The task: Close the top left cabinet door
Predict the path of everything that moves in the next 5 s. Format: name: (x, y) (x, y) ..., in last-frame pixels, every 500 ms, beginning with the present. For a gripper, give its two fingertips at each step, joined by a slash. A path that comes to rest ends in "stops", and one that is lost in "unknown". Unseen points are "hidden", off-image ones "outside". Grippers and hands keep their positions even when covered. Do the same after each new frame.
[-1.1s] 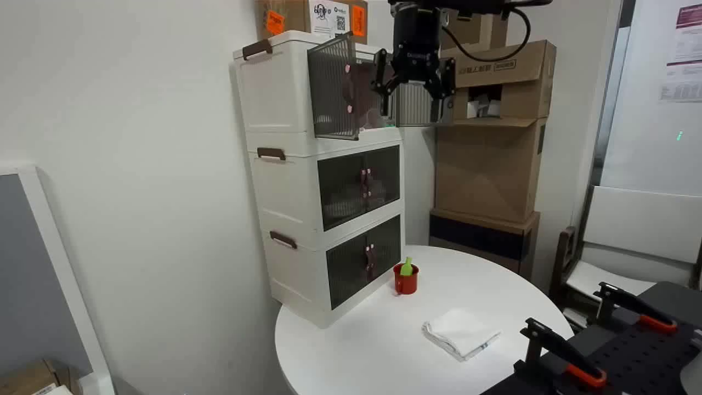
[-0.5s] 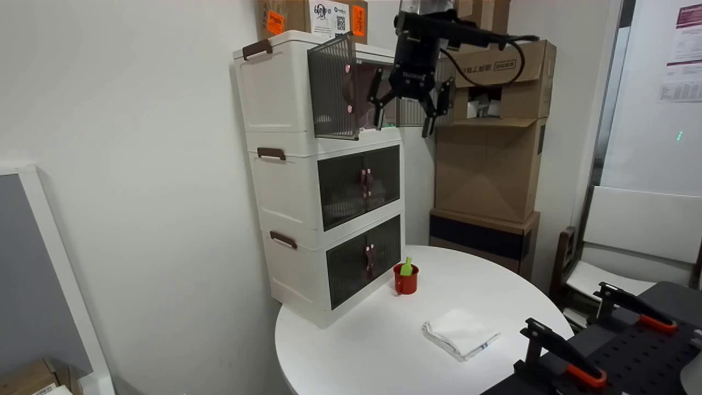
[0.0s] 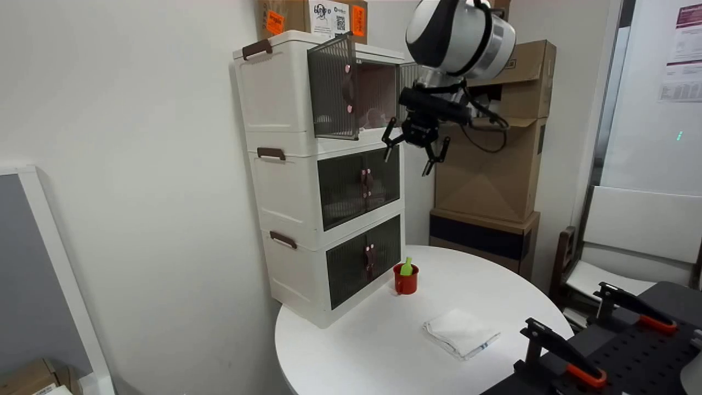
gripper: (421, 174)/(387, 162) (432, 212)/(402, 199) (424, 191)/(394, 178) (421, 122)/(389, 106) (406, 49)/(372, 21) (394, 55)/(355, 26) (397, 62)/(357, 40) (373, 61)/(335, 39) (378, 68)/(342, 50) (401, 53)/(371, 30) (390, 65)/(364, 38)

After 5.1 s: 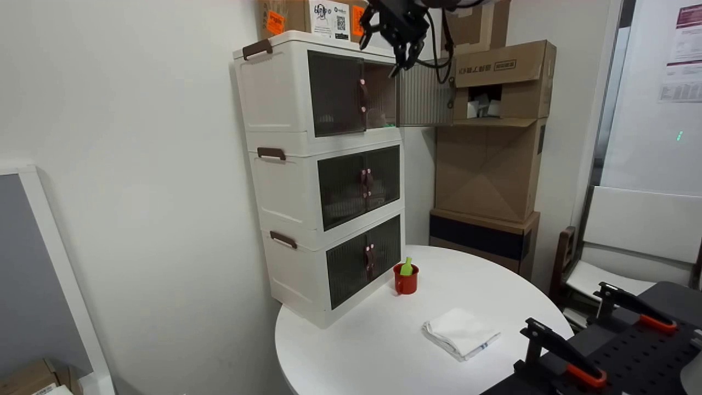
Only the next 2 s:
gripper: (388, 74)/(361, 48) (352, 121)/(326, 97) (410, 154)/(378, 140) (467, 197)/(427, 196) (503, 211)/(464, 223)

